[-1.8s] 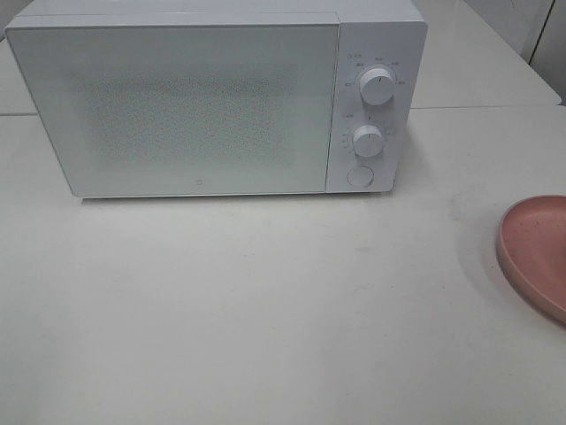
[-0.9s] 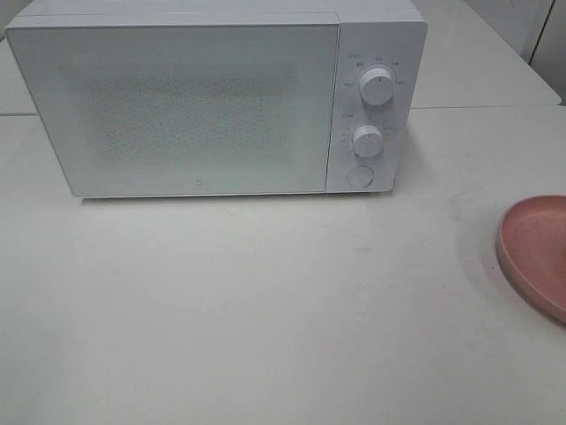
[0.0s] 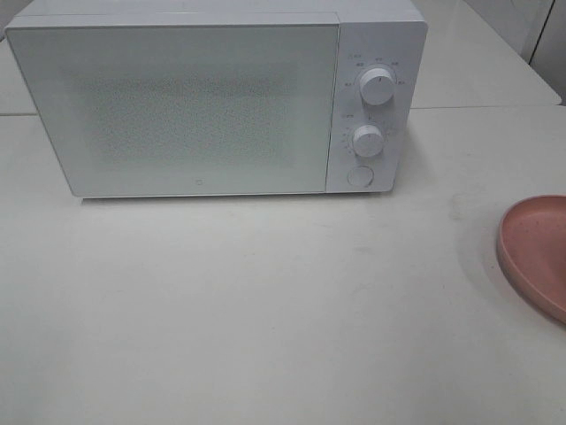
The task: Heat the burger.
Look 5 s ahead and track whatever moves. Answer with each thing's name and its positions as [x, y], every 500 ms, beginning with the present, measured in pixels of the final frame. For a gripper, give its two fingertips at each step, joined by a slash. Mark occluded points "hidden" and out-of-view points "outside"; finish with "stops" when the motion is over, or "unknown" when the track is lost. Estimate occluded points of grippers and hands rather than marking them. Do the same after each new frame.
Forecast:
black robot gripper: outside outside outside [520, 90]/[531, 89] [485, 106]/[495, 105] [427, 132]/[436, 133] [380, 155]/[388, 157] [376, 167]/[385, 169] [379, 178]/[386, 182] [384, 189]/[388, 195] [386, 196]/[388, 204]

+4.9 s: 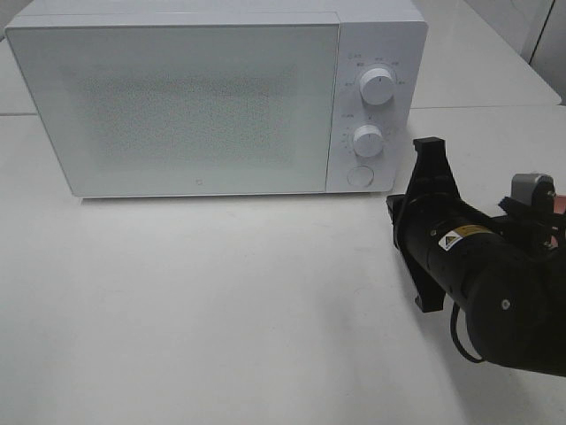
white microwave door: [184, 109] [184, 109] [184, 109] [184, 109] [184, 109] [184, 109] [184, 109] [184, 111] [166, 138] [136, 177] [121, 188]
black robot gripper: [388, 197]/[390, 205] [376, 191]/[377, 199] [364, 185]/[365, 192] [355, 178]/[356, 185] [355, 173]/[356, 180] [354, 172]/[355, 179] stops

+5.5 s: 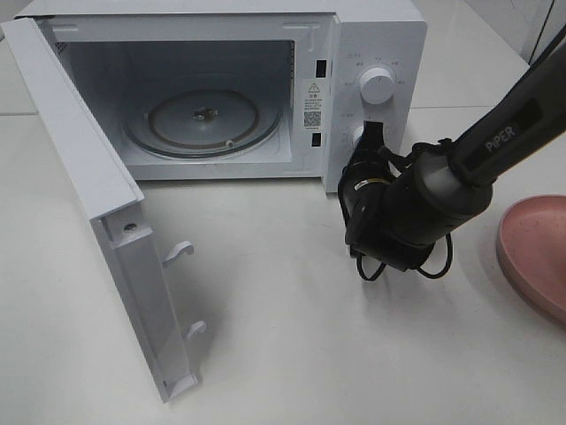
black robot gripper: [352, 169]/[353, 176] [353, 168]/[354, 175] [356, 171]/[357, 178] [359, 178]/[360, 184] [360, 200]/[362, 205] [366, 237]/[371, 241] [384, 267]/[391, 269] [439, 277]/[447, 277] [475, 283]/[505, 277] [484, 275]/[554, 259] [475, 273]/[557, 254]

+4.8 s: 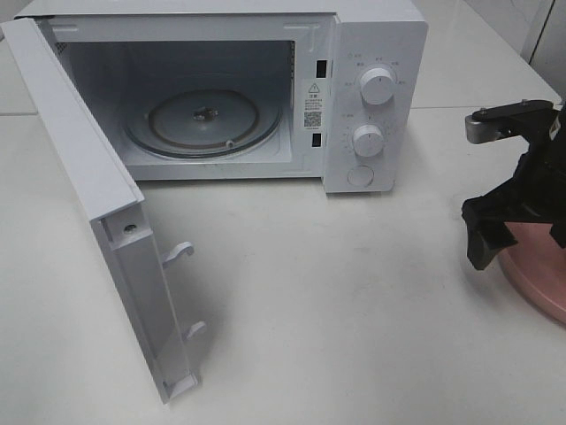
pink plate: [564, 260] [564, 260] [564, 260] [564, 260] [564, 259] [564, 254] [564, 247] [564, 232] hidden hidden hidden
black robot gripper: [478, 268]/[563, 248] [470, 281]/[547, 262] [473, 295]/[535, 279] [500, 289]/[525, 279] [509, 286]/[522, 278] [522, 285]/[534, 276] [532, 282]/[544, 272] [532, 274]/[544, 263] [556, 297]/[564, 286] [564, 314]/[564, 305] [555, 305]/[556, 295]

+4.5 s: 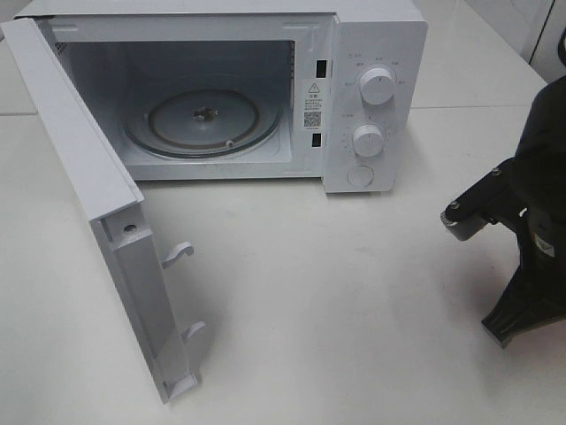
pink plate: hidden hidden hidden [509, 222] [464, 216] [422, 213] [379, 216] [354, 219] [339, 223] [345, 235] [318, 225]
burger: hidden hidden hidden [545, 185] [491, 178] [437, 172] [380, 169] [346, 170] [327, 173] [330, 184] [305, 174]
black robot gripper: [564, 314]/[564, 305] [555, 305]/[556, 295] [545, 297]/[546, 286] [529, 287]/[532, 276] [497, 275]/[499, 264] [465, 269]/[468, 258] [434, 266]/[437, 255] [414, 266]/[418, 255] [403, 268]/[406, 258] [412, 272]/[416, 261] [400, 254]/[403, 243]

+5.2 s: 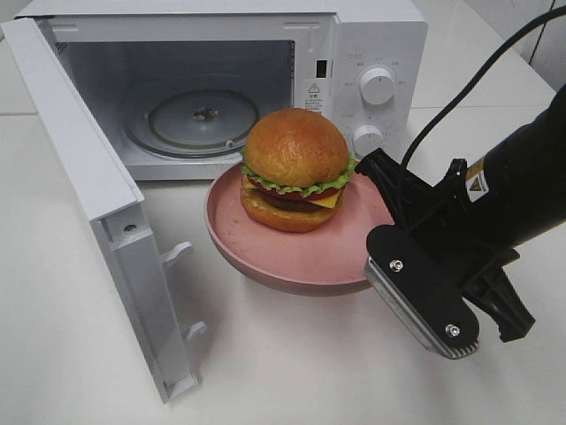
pink plate: [308, 221] [290, 200] [271, 185] [252, 172] [226, 164] [207, 156] [200, 141] [200, 125] [198, 118] [195, 115] [193, 115]
burger: [295, 170] [284, 151] [267, 138] [249, 127] [225, 122] [207, 117] [203, 105] [207, 89] [205, 82] [201, 80] [199, 80]
black robot gripper: [394, 248]/[398, 237] [372, 223]/[375, 212] [346, 206]/[350, 196] [320, 191]/[324, 181] [288, 181]/[291, 172] [262, 171]/[265, 162] [247, 156]/[251, 147] [242, 142]/[245, 134] [237, 139]/[241, 130] [232, 138]/[236, 129] [229, 139]/[233, 130]

